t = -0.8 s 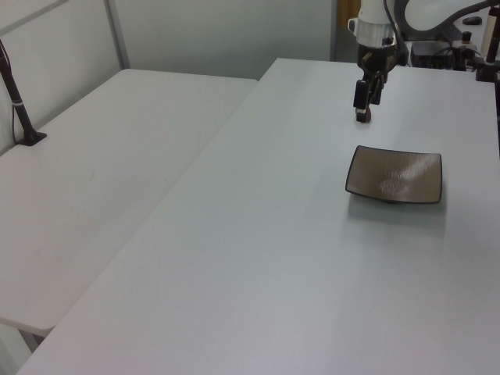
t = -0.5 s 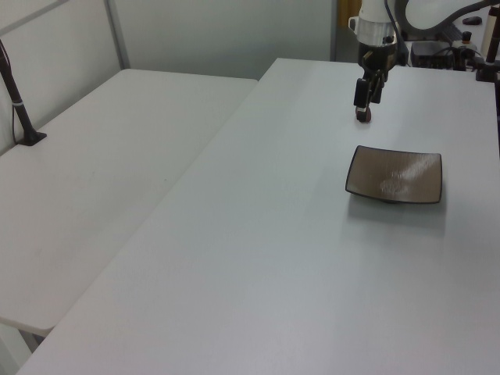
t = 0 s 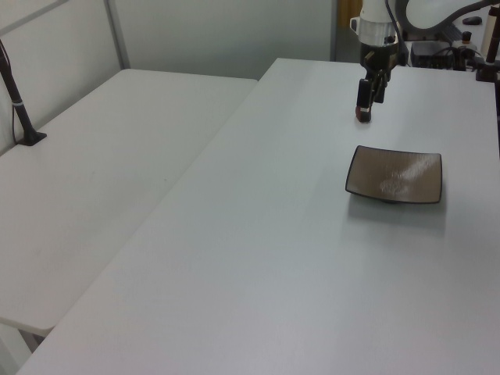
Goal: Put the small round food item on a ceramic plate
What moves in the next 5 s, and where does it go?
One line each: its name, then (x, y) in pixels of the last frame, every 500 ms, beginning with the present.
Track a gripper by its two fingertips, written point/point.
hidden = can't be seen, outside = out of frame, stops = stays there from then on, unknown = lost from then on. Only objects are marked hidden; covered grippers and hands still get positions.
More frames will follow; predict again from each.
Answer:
small reddish-brown round food item: (363, 113) (363, 113) (363, 113) (363, 113) (363, 113) (362, 113) (359, 113) (358, 113) (377, 111) (391, 127) (392, 165)
gripper: (379, 106)/(367, 123) (385, 104)/(368, 122) (379, 93)/(350, 100) (379, 97)/(349, 100) (379, 104)/(350, 107) (372, 112)/(345, 114) (363, 116)/(352, 117) (361, 116)/(356, 117) (386, 110)/(382, 113) (394, 124)/(391, 126) (401, 162)/(393, 171)

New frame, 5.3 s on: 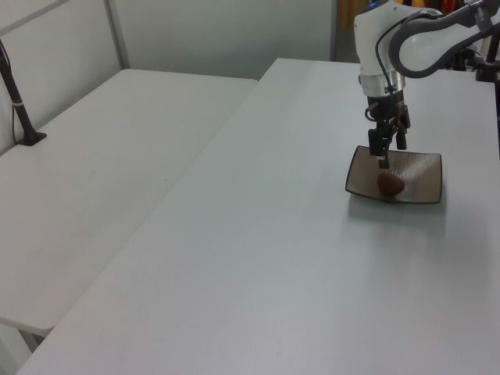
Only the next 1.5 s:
small reddish-brown round food item: (391, 184) (403, 181) stops
gripper: (403, 154)/(387, 171) (387, 119)/(375, 135) (380, 80)/(371, 95) (369, 84)/(359, 98)

